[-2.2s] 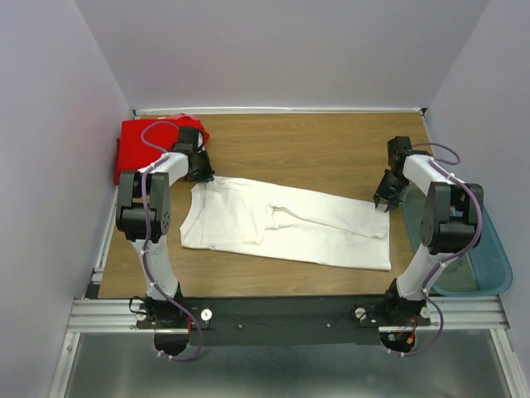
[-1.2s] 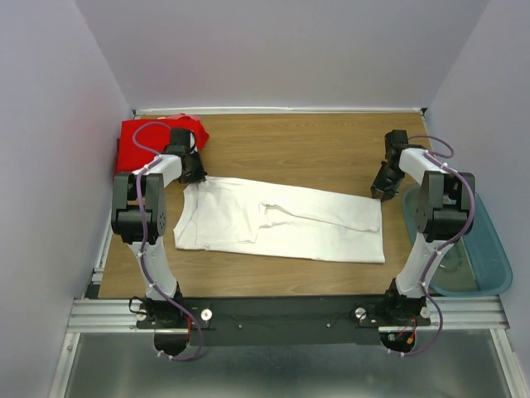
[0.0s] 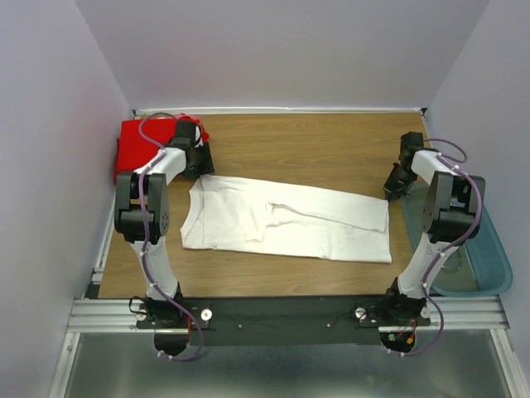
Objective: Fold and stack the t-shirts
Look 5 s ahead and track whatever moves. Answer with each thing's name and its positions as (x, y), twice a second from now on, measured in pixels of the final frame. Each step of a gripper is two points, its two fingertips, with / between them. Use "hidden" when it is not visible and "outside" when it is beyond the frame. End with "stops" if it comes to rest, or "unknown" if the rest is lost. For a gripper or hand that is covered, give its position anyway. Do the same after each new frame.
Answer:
white t-shirt with red Coca-Cola print: (282, 218) (282, 218) (282, 219) (283, 218) (295, 213) (298, 207) (298, 205) (297, 202) (291, 198) (284, 199) (280, 199)
robot's left gripper: (201, 176)/(213, 173) (225, 168)/(240, 166) (216, 176)/(233, 172) (232, 204)/(248, 201) (246, 180)/(261, 178) (256, 158)/(271, 158) (252, 165)/(267, 165) (250, 173)/(266, 172) (256, 160)/(270, 161) (259, 154)/(273, 158) (265, 151)/(278, 154)
robot's right gripper: (388, 201)/(388, 201) (386, 200)/(390, 201) (378, 188)/(387, 192) (349, 195)/(358, 198) (348, 220)/(355, 224) (343, 229)/(350, 233) (347, 217)/(355, 221) (342, 236)/(350, 240) (321, 247)/(328, 250) (287, 247)/(294, 249) (273, 246)/(281, 248)

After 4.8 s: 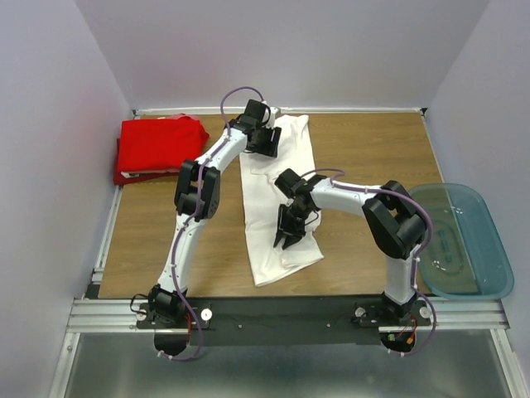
white t-shirt with red Coca-Cola print: (280, 199) (280, 199) (280, 199) (280, 199) (280, 199) (280, 199) (280, 199) (280, 199) (280, 199) (280, 197) (280, 186)
robot's left gripper: (262, 153)/(275, 156) (267, 148)/(280, 151) (270, 139)/(285, 141) (238, 218)/(254, 216) (239, 244)/(257, 241) (232, 256)/(249, 251) (231, 263)/(247, 260) (237, 273)/(249, 271) (245, 278)/(250, 278) (250, 281)/(250, 281) (259, 239)/(259, 239)
robot's right gripper: (275, 246)/(283, 248) (272, 251)/(281, 253) (300, 264)/(311, 268) (313, 266)/(325, 269) (317, 270)/(328, 273) (315, 273)/(325, 276) (314, 275)/(314, 275) (314, 276)/(314, 276) (313, 275)/(313, 275) (313, 273)/(313, 273) (303, 243)/(303, 243)

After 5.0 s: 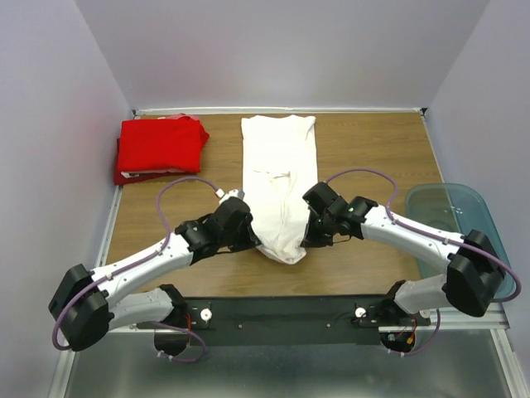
white t-shirt with red Coca-Cola print: (280, 187) (279, 172) (279, 167) stops
robot's left gripper: (259, 241)/(259, 241) (247, 194)/(247, 194) (247, 173)/(247, 173) (239, 171)/(252, 169) (227, 164)/(248, 162) (222, 205)/(243, 204) (222, 207)/(243, 206) (226, 208)/(244, 208) (235, 211)/(247, 211) (243, 213)/(247, 213) (249, 215)/(249, 215)
robot's right gripper: (303, 245)/(303, 245) (307, 200)/(307, 200) (308, 182)/(308, 182) (307, 175)/(309, 176) (302, 163)/(318, 169) (311, 203)/(325, 208) (312, 217)/(321, 220) (316, 218)/(316, 218) stops

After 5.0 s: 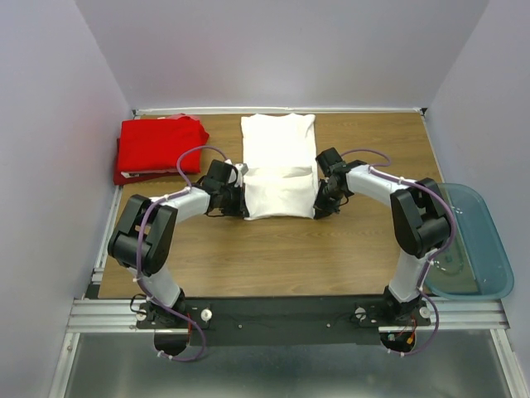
white t-shirt with red Coca-Cola print: (279, 167) (278, 169) (277, 172) (277, 172) (277, 172) (279, 172) (279, 178) (279, 185) (282, 199) (287, 200) (287, 197)
robot's left gripper: (248, 215)/(248, 215) (247, 219)/(247, 219) (241, 225)/(248, 225) (244, 226)/(253, 226) (253, 228)/(253, 228) (250, 228)/(250, 228) (249, 225)/(249, 225) (250, 228)/(250, 228) (251, 236)/(251, 236) (254, 229)/(254, 229) (246, 206)/(246, 206)
robot's right gripper: (316, 217)/(316, 217) (321, 216)/(321, 216) (322, 216)/(322, 216) (322, 216)/(322, 216) (322, 215)/(322, 215) (328, 214)/(328, 214) (330, 209)/(330, 209) (339, 210)/(339, 210) (345, 208)/(345, 208) (340, 190)/(340, 190) (331, 172)/(331, 172)

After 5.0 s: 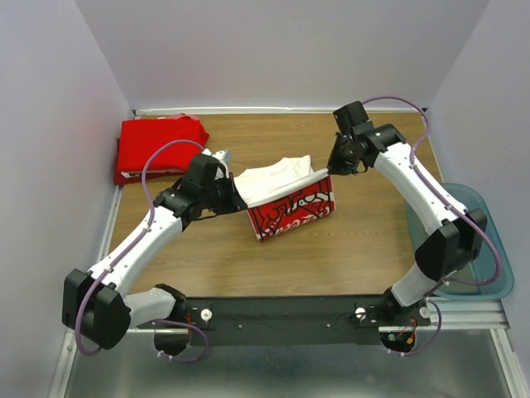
white t-shirt with red Coca-Cola print: (287, 197) (287, 193) (284, 183) (286, 178) (286, 178) (286, 178) (287, 178) (288, 178) (267, 167) (244, 159) (217, 151)
robot's left gripper: (246, 206)/(246, 206) (244, 195)/(244, 195) (230, 173)/(239, 171) (217, 161)/(236, 156) (241, 185)/(260, 181) (245, 192)/(263, 186) (248, 192)/(265, 185) (260, 186)/(260, 186) (239, 164)/(239, 164) (217, 146)/(217, 146) (194, 138)/(194, 138)
robot's right gripper: (331, 171)/(331, 171) (323, 163)/(323, 163) (315, 143)/(317, 144) (311, 130)/(327, 136) (297, 173)/(300, 173) (299, 189)/(299, 189) (299, 189)/(299, 189) (299, 190)/(299, 190) (300, 182)/(303, 183) (305, 191)/(308, 192) (307, 195)/(310, 196)

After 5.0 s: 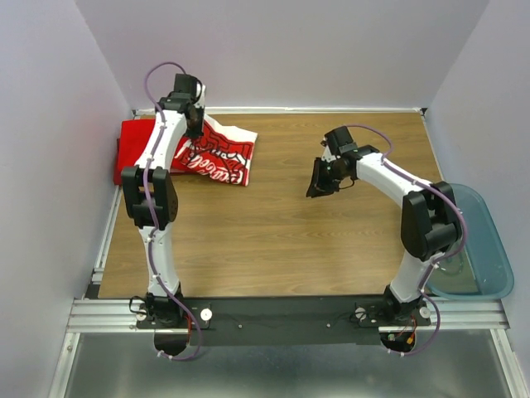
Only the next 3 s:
white t-shirt with red Coca-Cola print: (217, 151) (188, 135) (166, 127) (158, 129) (156, 137) (154, 142) (154, 143)
robot's left gripper: (194, 137)/(194, 137) (175, 115)/(175, 115) (138, 111)/(138, 111) (121, 119)/(121, 119) (100, 133)/(124, 125) (181, 140)/(207, 138) (237, 168)/(263, 169)
robot's right gripper: (307, 195)/(310, 196) (308, 196)/(311, 197) (309, 198)/(312, 199) (309, 199)/(312, 199) (307, 197)/(314, 199) (316, 182)/(325, 183) (328, 185)/(339, 187)

